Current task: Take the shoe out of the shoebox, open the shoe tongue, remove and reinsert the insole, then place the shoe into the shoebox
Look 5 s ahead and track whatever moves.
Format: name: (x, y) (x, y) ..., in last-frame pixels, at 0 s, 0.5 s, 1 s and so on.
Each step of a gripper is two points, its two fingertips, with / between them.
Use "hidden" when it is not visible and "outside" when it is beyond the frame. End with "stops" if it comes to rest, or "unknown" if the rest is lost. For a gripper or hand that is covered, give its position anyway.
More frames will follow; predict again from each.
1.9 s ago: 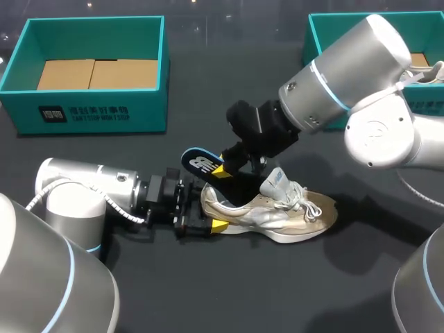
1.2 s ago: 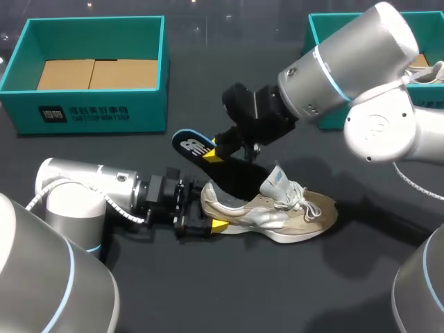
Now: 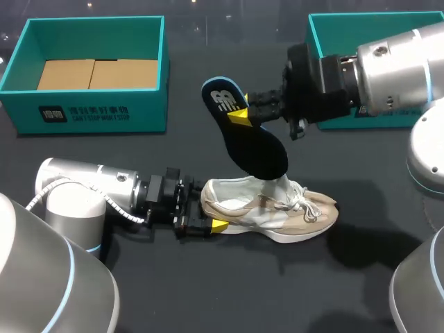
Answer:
black and blue insole: (246, 132) (257, 126) (268, 137) (281, 142) (287, 145) (293, 148) (299, 152) stops
robot's left gripper: (229, 196)/(228, 224) (229, 196)/(228, 224) (229, 196)/(228, 224) (229, 196)/(228, 224) (229, 196)/(228, 224) (229, 196)/(228, 224) (229, 196)/(228, 224) (224, 193)/(222, 223) (209, 183)/(205, 215) (203, 177)/(196, 211) (208, 170)/(199, 205)
robot's right gripper: (227, 118)/(227, 116) (242, 110)/(243, 107) (256, 120)/(257, 118) (274, 123)/(274, 121) (282, 126)/(282, 124) (289, 126)/(289, 124) (296, 129)/(296, 127) stops

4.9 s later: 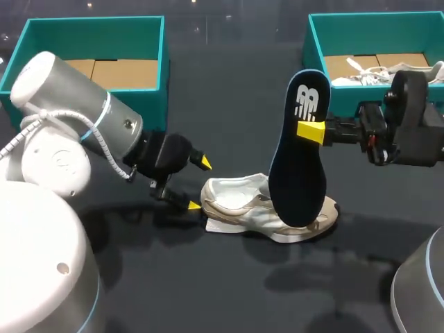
beige and white sneaker: (268, 210) (268, 210) (268, 210) (268, 210) (268, 210) (268, 209) (269, 207) (269, 205) (251, 196) (242, 199) (234, 211)
robot's left gripper: (207, 173)/(198, 207) (211, 166)/(202, 198) (217, 169)/(212, 202) (230, 162)/(226, 196) (250, 164)/(248, 190) (257, 178)/(256, 193) (256, 190)/(256, 194) (259, 188)/(258, 189) (249, 173)/(248, 174) (242, 176)/(241, 177) (240, 189)/(239, 189)

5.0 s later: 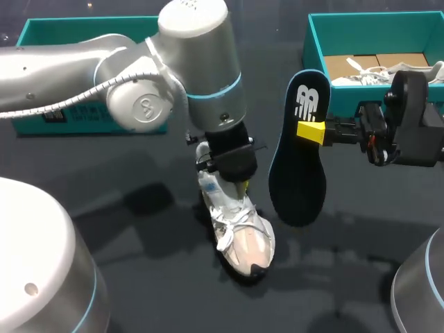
black and blue insole: (300, 152) (300, 152) (300, 152) (300, 152) (300, 152) (300, 152) (300, 152) (300, 152) (300, 152) (311, 149) (325, 134)
robot's left gripper: (240, 189)/(239, 189) (244, 195)/(242, 195) (239, 191)/(237, 191) (239, 197)/(238, 197) (249, 199)/(244, 199) (278, 172)/(247, 183) (278, 131)/(245, 157) (279, 121)/(252, 150) (278, 99)/(261, 132) (266, 82)/(257, 113) (254, 80)/(251, 110)
robot's right gripper: (296, 129)/(296, 127) (296, 129)/(296, 127) (296, 129)/(296, 127) (296, 129)/(296, 127) (296, 129)/(296, 127) (296, 129)/(296, 127) (296, 129)/(296, 127) (296, 129)/(296, 127) (296, 129)/(296, 127) (303, 122)/(303, 121) (338, 93)/(337, 93)

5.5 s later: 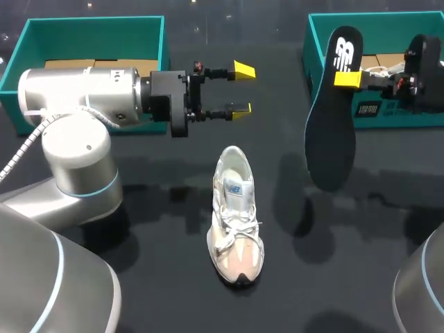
black and blue insole: (334, 113) (326, 104) (318, 97) (307, 96) (296, 95) (292, 95) (293, 96) (293, 96) (292, 95) (279, 95) (263, 97)
robot's left gripper: (254, 77)/(250, 108) (254, 77)/(250, 108) (261, 75)/(257, 108) (267, 74)/(261, 106) (280, 74)/(273, 101) (282, 83)/(278, 96) (291, 91)/(288, 100) (287, 92)/(285, 96) (288, 91)/(287, 93) (278, 91)/(278, 92) (258, 94)/(258, 96)
robot's right gripper: (334, 80)/(333, 80) (325, 68)/(325, 70) (309, 63)/(309, 64) (301, 64)/(301, 66) (282, 66)/(282, 68) (278, 65)/(278, 67) (281, 68)/(281, 70) (278, 67)/(278, 69) (277, 67)/(277, 69) (287, 57)/(287, 82) (293, 56)/(293, 89)

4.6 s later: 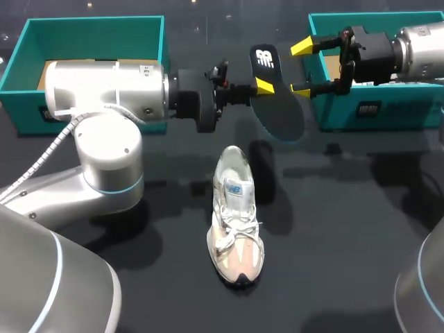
black and blue insole: (276, 96) (260, 97) (247, 101) (241, 101) (241, 94) (235, 74) (227, 65) (218, 69) (216, 97) (221, 118) (223, 124)
robot's left gripper: (274, 92)/(273, 94) (258, 94)/(257, 96) (243, 97)/(243, 99) (236, 100)/(235, 102) (236, 100)/(236, 103) (229, 80)/(229, 83) (223, 76)/(223, 77) (217, 70)/(217, 71) (215, 91)/(216, 90) (223, 110)/(223, 108) (222, 114)/(222, 112)

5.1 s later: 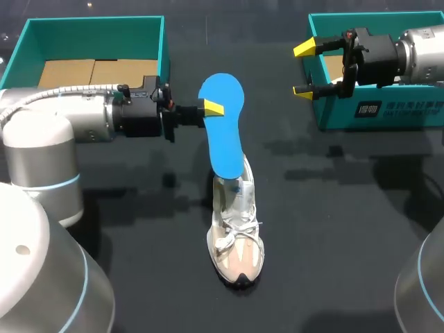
robot's right gripper: (293, 56)/(293, 89) (293, 56)/(293, 89) (286, 47)/(294, 82) (274, 13)/(296, 50) (242, 1)/(279, 33) (211, 7)/(257, 23) (192, 15)/(239, 19) (196, 13)/(244, 18) (227, 15)/(272, 29) (250, 29)/(291, 49) (258, 48)/(291, 74)

